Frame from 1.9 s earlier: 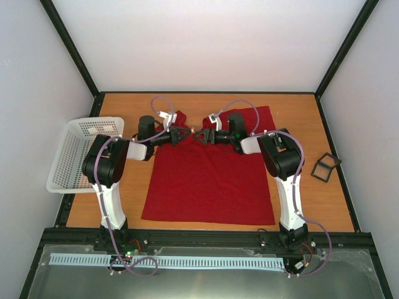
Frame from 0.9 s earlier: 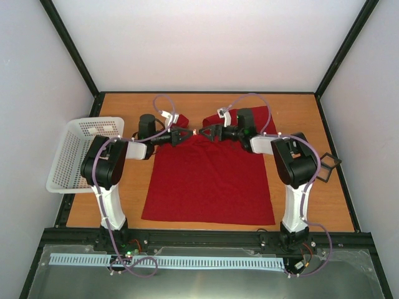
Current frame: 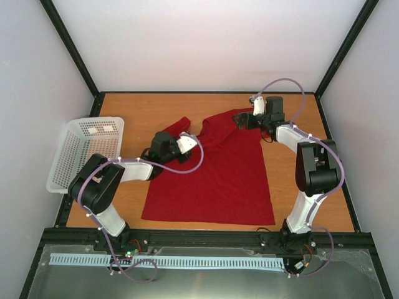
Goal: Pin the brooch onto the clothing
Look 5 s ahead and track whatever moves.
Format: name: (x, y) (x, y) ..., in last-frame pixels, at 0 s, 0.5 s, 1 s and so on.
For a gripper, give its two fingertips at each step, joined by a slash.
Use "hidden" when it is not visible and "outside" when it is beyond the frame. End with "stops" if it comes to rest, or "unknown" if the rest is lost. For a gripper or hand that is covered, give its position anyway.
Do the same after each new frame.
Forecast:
small silver-blue brooch: hidden hidden (198, 156) (199, 157) (199, 160) (199, 160) (200, 159) (208, 153) (216, 146) stops
red T-shirt: (211, 171) (211, 171) (211, 171) (211, 171) (211, 171) (211, 171) (211, 171) (218, 166) (224, 162) stops
robot's left gripper: (196, 143)/(196, 144) (199, 155)/(204, 166) (196, 140)/(200, 142) (202, 154)/(204, 155) (191, 151)/(197, 153) (176, 117)/(186, 120) (185, 119)/(196, 123) (177, 119)/(177, 119) (152, 108)/(157, 108) (179, 100)/(190, 105) (186, 106)/(195, 114)
robot's right gripper: (232, 118)/(248, 116) (234, 113)/(251, 110) (233, 117)/(250, 113) (233, 120)/(250, 116) (229, 119)/(246, 112) (224, 120)/(237, 109) (227, 121)/(238, 112) (241, 116)/(249, 112) (250, 113)/(262, 108) (245, 113)/(262, 106) (248, 117)/(266, 112)

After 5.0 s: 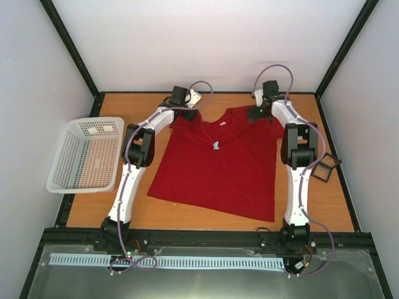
small silver-blue brooch: (216, 146) (213, 140) (211, 134) (210, 132) (210, 130) (203, 113) (201, 108) (201, 108) (196, 117) (193, 121) (193, 121)
red T-shirt: (224, 162) (225, 161) (225, 160) (224, 159) (224, 159) (220, 154) (219, 152) (219, 152) (220, 160) (220, 163) (220, 163)
robot's left gripper: (187, 107)/(195, 114) (178, 108)/(178, 108) (145, 101)/(145, 101) (171, 99)/(184, 106) (173, 108)/(174, 108) (150, 103)/(150, 103) (139, 86)/(151, 89) (177, 141)/(189, 142) (180, 191)/(189, 188) (180, 151)/(192, 147) (178, 106)/(189, 108)
robot's right gripper: (249, 117)/(266, 112) (264, 109)/(282, 106) (271, 111)/(281, 109) (269, 111)/(281, 110) (269, 112)/(281, 110) (272, 111)/(277, 111) (267, 112)/(285, 110) (238, 146)/(257, 148) (247, 165)/(268, 168) (246, 152)/(267, 154) (240, 149)/(259, 151)

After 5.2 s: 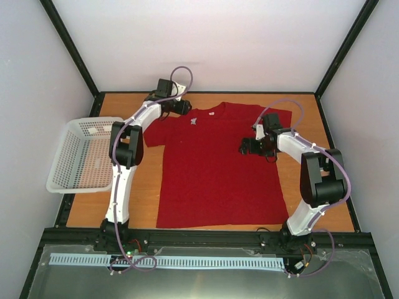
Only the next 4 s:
robot's left gripper: (181, 105)/(191, 108) (182, 114)/(189, 117) (182, 111)/(187, 113) (184, 111)/(188, 113) (183, 106)/(183, 106) (179, 95)/(182, 97) (171, 87)/(182, 92) (152, 81)/(173, 86) (83, 69)/(119, 84)
robot's right gripper: (240, 150)/(258, 152) (239, 150)/(257, 152) (236, 158)/(255, 159) (235, 158)/(254, 159) (235, 159)/(254, 160) (235, 159)/(254, 160) (241, 130)/(261, 131) (262, 105)/(286, 107) (302, 103)/(335, 101)

